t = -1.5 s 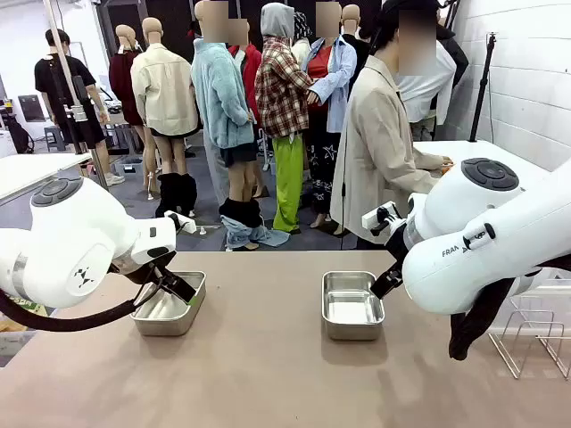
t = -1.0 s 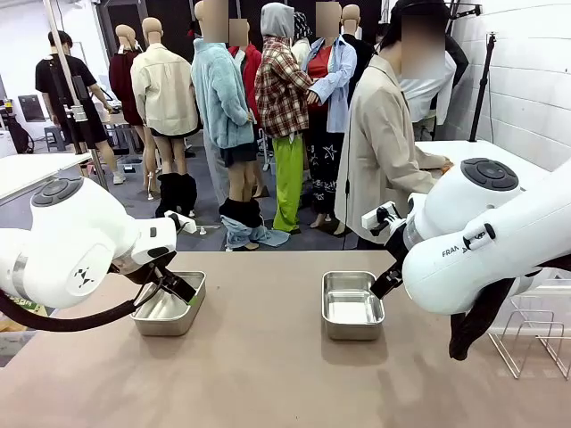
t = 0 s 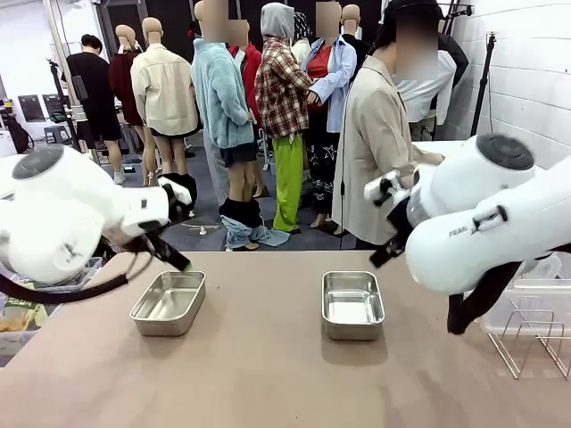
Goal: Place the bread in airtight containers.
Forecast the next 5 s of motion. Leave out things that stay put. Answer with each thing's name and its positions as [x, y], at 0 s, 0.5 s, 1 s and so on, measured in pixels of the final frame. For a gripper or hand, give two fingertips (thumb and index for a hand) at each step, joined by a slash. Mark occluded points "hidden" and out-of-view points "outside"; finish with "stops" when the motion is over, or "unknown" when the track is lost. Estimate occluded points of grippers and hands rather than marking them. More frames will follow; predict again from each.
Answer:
golden croissant: hidden hidden hidden [433, 166] [405, 173] [351, 186] [314, 198] [300, 212] [292, 220] [285, 225] [288, 223]
golden croissant: hidden hidden hidden [440, 162] [421, 171] [373, 184] [343, 198] [334, 215] [328, 223] stops
perforated metal tray: hidden hidden hidden [438, 173] [410, 181] [355, 192] [320, 202] [302, 218] [294, 228] stops
metal tongs: hidden hidden hidden [435, 175] [386, 180] [324, 190] [281, 198] [259, 209] [248, 217] [243, 224] [245, 222]
hand on the left: outside outside outside [417, 179]/[413, 187] [365, 182]/[358, 189] [305, 190]/[298, 197] [261, 196]/[254, 200] [246, 204]/[239, 205] [235, 212]/[228, 212] [222, 220]/[215, 220] [227, 217]/[219, 218]
hand on the right: [440, 159]/[445, 162] [437, 156]/[443, 159] [434, 154]/[441, 157] [432, 154]/[440, 156] [426, 162]/[434, 167] [386, 175]/[391, 183] [368, 192]/[374, 198] [364, 213]/[374, 216] [356, 217]/[370, 221] [346, 214]/[361, 219] [348, 214]/[364, 220]
robot's left gripper: [190, 269]/[163, 250] [93, 204]/[58, 187] [8, 193]/outside [3, 193]/outside stops
robot's right gripper: [406, 242]/[376, 262] [518, 173]/[474, 183] outside stops

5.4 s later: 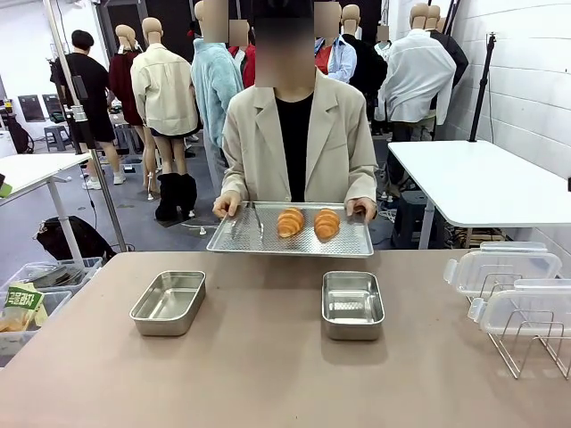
golden croissant: [290, 222] [306, 219] [312, 216] stops
golden croissant: [327, 223] [342, 220] [348, 216] stops
perforated metal tray: [292, 228] [311, 224] [318, 221] stops
metal tongs: [247, 220] [268, 218] [274, 216] stops
hand on the left: [231, 214]/[223, 216] [247, 212]/[238, 215] [252, 212]/[244, 215] stops
hand on the right: [349, 214]/[367, 220] [368, 213]/[383, 218] [376, 214]/[387, 215] [375, 213]/[386, 215] outside outside outside outside outside outside outside
robot's left gripper: [5, 193]/outside [78, 211]/[35, 204] [99, 223]/[56, 226] [98, 218]/[54, 220] [115, 250]/[72, 253] [136, 273]/[96, 278] [143, 304]/[105, 308] [156, 311]/[120, 314] [156, 311]/[120, 315] [160, 311]/[127, 315] [154, 314]/[138, 316]
robot's right gripper: outside [538, 145]/[486, 142] [452, 199]/[408, 197] [440, 205]/[397, 203] [402, 251]/[362, 257] [393, 282]/[355, 284] [394, 291]/[358, 294] [394, 295]/[358, 298] [392, 296]/[356, 298] [389, 296]/[359, 298] [379, 298]/[368, 299]

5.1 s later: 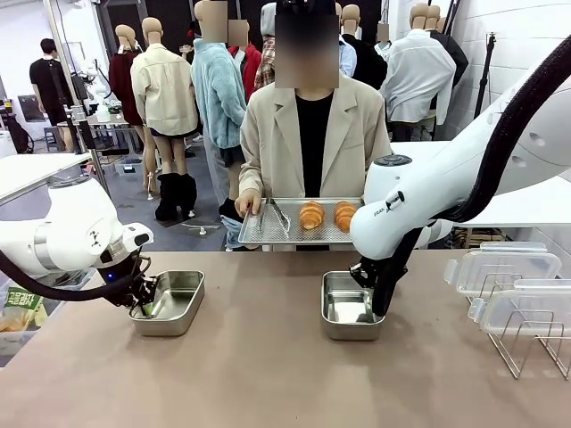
stainless steel container: [168, 303] [168, 304] [168, 304] [169, 302] [173, 287] [178, 267] stops
stainless steel container: [352, 305] [356, 307] [356, 305] [355, 302] [359, 285] [365, 262] stops
golden croissant: [310, 215] [310, 215] [305, 214] [302, 213] [301, 213] [302, 215] [304, 221] [303, 226] [247, 205] [188, 250] [184, 271]
perforated metal tray: [317, 220] [315, 220] [310, 218] [307, 218] [305, 218] [307, 221] [309, 226] stops
metal tongs: [273, 216] [272, 215] [267, 214] [263, 213] [261, 213] [268, 209] [284, 195] [294, 207] [243, 190] [192, 228] [195, 203]
hand on the left: [254, 213]/[244, 215] [254, 213]/[244, 214] [252, 209]/[242, 211] [256, 199]/[245, 202] [264, 200]/[249, 203] [278, 203]/[258, 208] [289, 188]/[272, 198] [295, 195]/[284, 203] [252, 185]/[236, 193] [208, 217]/[192, 214] [212, 197]/[187, 198]
robot's left gripper: [153, 315]/[140, 316] [152, 318]/[151, 318] [152, 318]/[151, 318] [152, 318]/[151, 318] [157, 300]/[157, 300] [160, 278]/[160, 278] [160, 285]/[159, 285] stops
robot's right gripper: [377, 298]/[370, 299] [375, 298]/[374, 298] [375, 297]/[374, 297] [375, 297]/[374, 297] [381, 272]/[379, 272] [385, 255]/[384, 255] stops

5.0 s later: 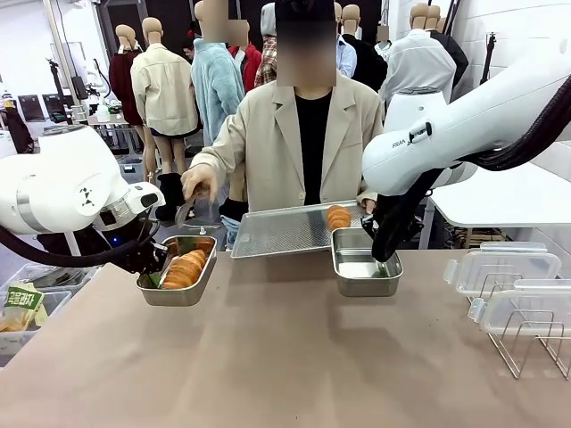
stainless steel container: [178, 270] [178, 270] [178, 270] [178, 270] [177, 273] [173, 290] [172, 301] [172, 311] stops
golden croissant: [184, 271] [184, 271] [184, 271] [184, 271] [183, 274] [178, 290] [178, 301] [178, 310] stops
golden croissant: [338, 219] [328, 219] [319, 219] [319, 219] [325, 219] [335, 220] [337, 220] stops
perforated metal tray: [309, 229] [298, 227] [289, 226] [289, 226] [294, 226] [303, 226] [306, 226] stops
metal tongs: [195, 203] [233, 212] [255, 217] [256, 219] [262, 218] [275, 218] [277, 218] [277, 218] [283, 212] [288, 207] [301, 204]
hand on the left: [212, 197]/[187, 198] [242, 203]/[221, 209] [257, 207]/[239, 216] [257, 209]/[239, 218] [265, 208]/[247, 217] [279, 208]/[262, 216] [282, 207]/[264, 217] [283, 207]/[262, 219] [286, 202]/[268, 214] [289, 197]/[274, 208] [297, 193]/[287, 205]
hand on the right: [368, 211]/[378, 214] [359, 215]/[369, 216] [351, 215]/[361, 217] [352, 216]/[361, 218] [358, 215]/[367, 217] [367, 213]/[376, 217] stops
robot's left gripper: [160, 284]/[159, 284] [160, 284]/[159, 284] [160, 284]/[159, 284] [160, 284]/[159, 284] [160, 284]/[159, 284] [156, 300]/[155, 300] [149, 318]/[148, 318] [154, 325]/[153, 325] [161, 318]/[147, 318] [151, 281]/[120, 280] [76, 239]/[34, 242]

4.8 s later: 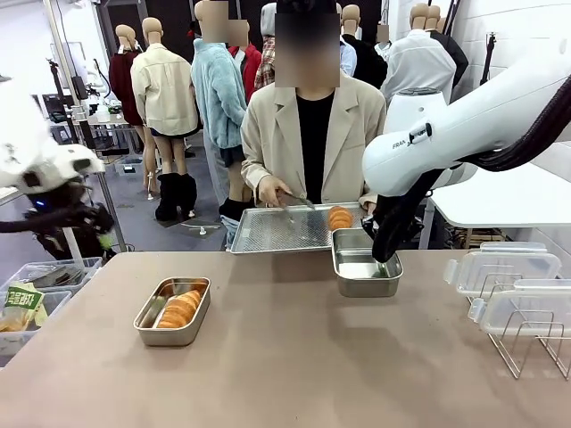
stainless steel container: [367, 262] [367, 262] [367, 262] [367, 262] [367, 262] [367, 262] [367, 262] [367, 262] [368, 273] [368, 289] [367, 295]
golden croissant: [340, 220] [340, 220] [338, 204] [351, 236] [355, 260] [354, 264] [354, 264] [354, 264] [357, 274] [358, 289] [357, 295]
perforated metal tray: [309, 227] [309, 230] [313, 233] [320, 230] [321, 229] [305, 231] [286, 232] [277, 233] [279, 234] [283, 233] [295, 228]
metal tongs: [291, 203] [317, 204] [311, 197] [323, 214] [319, 206] [300, 214] [289, 220] [284, 221] [286, 222] [288, 222] [297, 218]
hand on the left: [291, 193]/[277, 205] [307, 193]/[301, 205] [301, 185]/[295, 198] [315, 199]/[305, 214] [313, 193]/[299, 208] [285, 204]/[277, 216] [271, 210]/[264, 223] [266, 212]/[259, 226] [268, 213]/[262, 226] [241, 216]/[233, 229] [234, 219]/[225, 230]
hand on the right: [369, 213]/[379, 217] [368, 214]/[379, 217] [368, 211]/[379, 215] [371, 207]/[380, 212] [371, 206]/[380, 212] [364, 213]/[374, 216] [347, 217]/[356, 223] [340, 219]/[347, 225] [342, 220]/[350, 225] [345, 220]/[353, 224] [353, 214]/[362, 217]
robot's left gripper: [111, 249]/[71, 249] [52, 235]/[8, 241] [56, 235]/[13, 241] stops
robot's right gripper: [386, 255]/[385, 255] [386, 255]/[385, 255] [386, 255]/[385, 255] [386, 255]/[385, 255] [386, 256]/[385, 255] [386, 256]/[385, 255] [386, 256]/[385, 255] [386, 256]/[385, 255] [388, 262]/[387, 262] [386, 286]/[385, 286] [393, 289]/[385, 288]

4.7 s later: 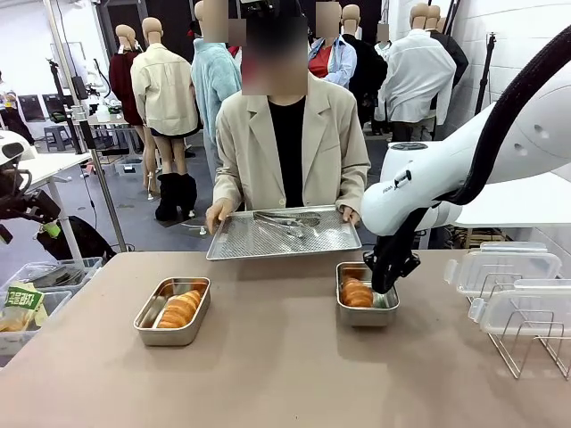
perforated metal tray: [284, 232] [303, 225] [323, 219] [368, 198] [403, 179] [449, 172] [467, 181] [471, 181] [475, 182] stops
metal tongs: [287, 222] [303, 216] [320, 210] [359, 187] [393, 173] [435, 167] [452, 176] [458, 176] [463, 177] stops
hand on the left: [221, 219]/[211, 232] [243, 219]/[234, 228] [265, 218]/[256, 225] [318, 201]/[309, 208] [383, 192]/[377, 198] [451, 189]/[445, 195] [484, 193]/[476, 199] [472, 188]/[464, 195] [461, 183]/[453, 191] [389, 210]/[382, 215] [327, 228]/[323, 236]
hand on the right: [345, 219]/[354, 224] [358, 210]/[367, 213] [371, 200]/[380, 203] [392, 177]/[400, 181] [395, 160]/[404, 161] [412, 160]/[421, 160] outside outside [444, 156]/[453, 157] [426, 163]/[433, 169] [399, 218]/[401, 222]
robot's right gripper: [387, 288]/[385, 288] [396, 286]/[380, 285] [419, 245]/[383, 248] [494, 201]/[456, 214] [558, 223]/[540, 243] stops

